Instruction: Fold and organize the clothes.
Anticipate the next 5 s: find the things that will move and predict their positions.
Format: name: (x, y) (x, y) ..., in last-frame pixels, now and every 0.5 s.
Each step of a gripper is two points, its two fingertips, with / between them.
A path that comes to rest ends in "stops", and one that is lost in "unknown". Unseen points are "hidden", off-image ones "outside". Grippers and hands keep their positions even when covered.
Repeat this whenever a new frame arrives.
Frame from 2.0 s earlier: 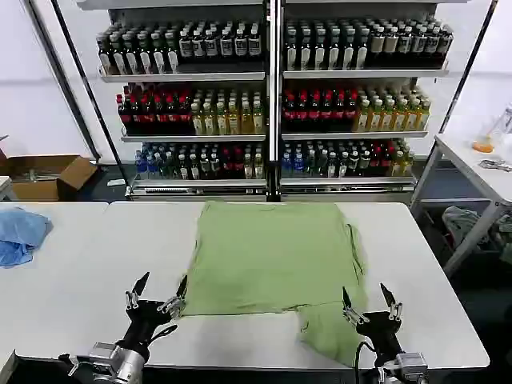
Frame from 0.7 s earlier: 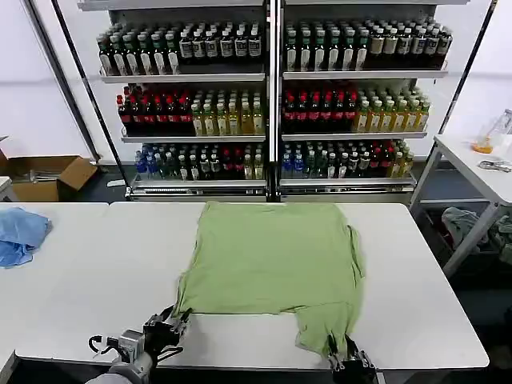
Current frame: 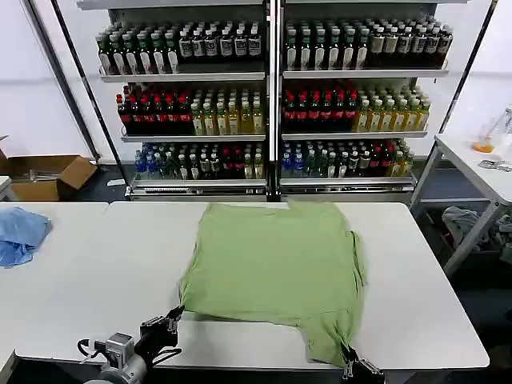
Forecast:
light green shirt: (278, 270) (278, 262) (278, 254) (277, 250) (277, 250) (278, 250) (278, 251) (280, 254) (281, 274) (282, 284) (282, 284)
robot's left gripper: (185, 305)/(186, 305) (181, 295)/(182, 295) (185, 286)/(186, 286) (190, 270)/(194, 271) (182, 264)/(208, 269) (191, 277)/(193, 277) (195, 277)/(195, 278) (193, 282)/(194, 283) (174, 302)/(201, 307) (163, 300)/(192, 306) (168, 259)/(194, 262)
robot's right gripper: (348, 332)/(348, 332) (361, 301)/(361, 301) (360, 261)/(360, 261) (339, 257)/(363, 253) (336, 263)/(363, 258) (352, 278)/(365, 276) (357, 283)/(357, 283) (359, 291)/(359, 291) (353, 318)/(383, 312) (359, 289)/(391, 283) (348, 246)/(375, 244)

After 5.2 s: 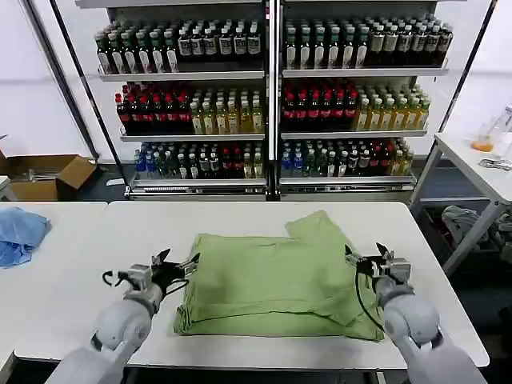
light green shirt: (282, 284) (282, 284) (282, 284) (282, 284) (282, 283) (278, 281) (277, 288) (278, 298) stops
robot's left gripper: (176, 246)/(201, 249) (191, 231)/(214, 234) (205, 234)/(206, 234) (210, 236)/(211, 236) (206, 229)/(207, 229) (201, 224)/(201, 224) (198, 238)/(199, 238) (184, 264)/(208, 268) (181, 270)/(207, 275) (186, 282)/(213, 285) (198, 291)/(198, 291)
robot's right gripper: (341, 235)/(367, 233) (322, 216)/(344, 215) (324, 222)/(324, 222) (323, 226)/(323, 226) (325, 218)/(325, 218) (336, 215)/(336, 215) (349, 235)/(349, 235) (346, 265)/(374, 265) (344, 276)/(373, 275) stops

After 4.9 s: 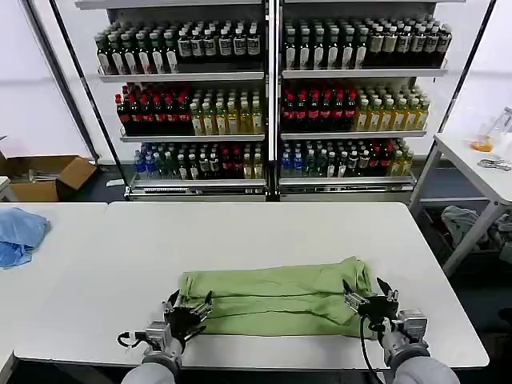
light green shirt: (278, 301) (273, 300) (240, 297) (189, 292) (210, 292) (222, 294) (223, 295) (223, 295) (223, 295) (209, 290) (165, 276)
robot's left gripper: (198, 289)/(198, 289) (194, 291)/(195, 291) (148, 279)/(148, 279) (102, 250)/(102, 250) (178, 246)/(178, 246) (239, 264)/(259, 255) (233, 264)/(255, 259) (169, 274)/(193, 268) (191, 280)/(192, 280) (196, 281)/(196, 281) (186, 270)/(187, 269)
robot's right gripper: (343, 276)/(372, 274) (343, 273)/(372, 272) (344, 268)/(372, 266) (344, 267)/(373, 266) (344, 266)/(373, 264) (344, 263)/(373, 262) (344, 263)/(373, 262) (346, 264)/(375, 263) (349, 263)/(378, 262) stops

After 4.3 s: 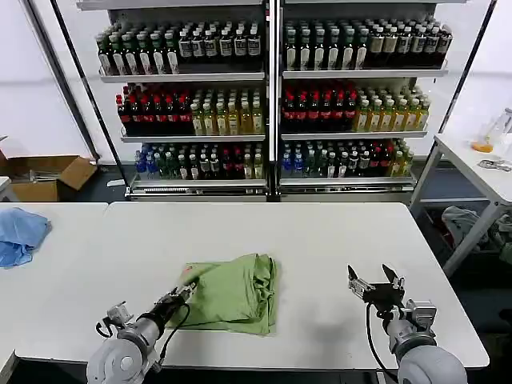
light green shirt: (226, 295) (183, 281) (139, 267) (117, 257) (177, 266) (237, 265) (256, 266) (259, 267) (259, 267) (261, 266) (273, 259)
robot's left gripper: (194, 283)/(194, 283) (194, 276)/(195, 276) (136, 254)/(136, 254) (109, 219)/(109, 219) (217, 248)/(218, 248) (273, 250)/(298, 249) (289, 242)/(315, 244) (207, 232)/(233, 230) (172, 234)/(198, 230) (163, 234)/(190, 229) (163, 234)/(189, 229)
robot's right gripper: (349, 262)/(378, 261) (349, 262)/(378, 261) (348, 257)/(377, 257) (346, 253)/(375, 252) (350, 254)/(380, 253) (348, 253)/(378, 252) (338, 250)/(366, 250) (301, 250)/(320, 252) (284, 247)/(305, 250) (295, 246)/(295, 246) (302, 234)/(313, 235)

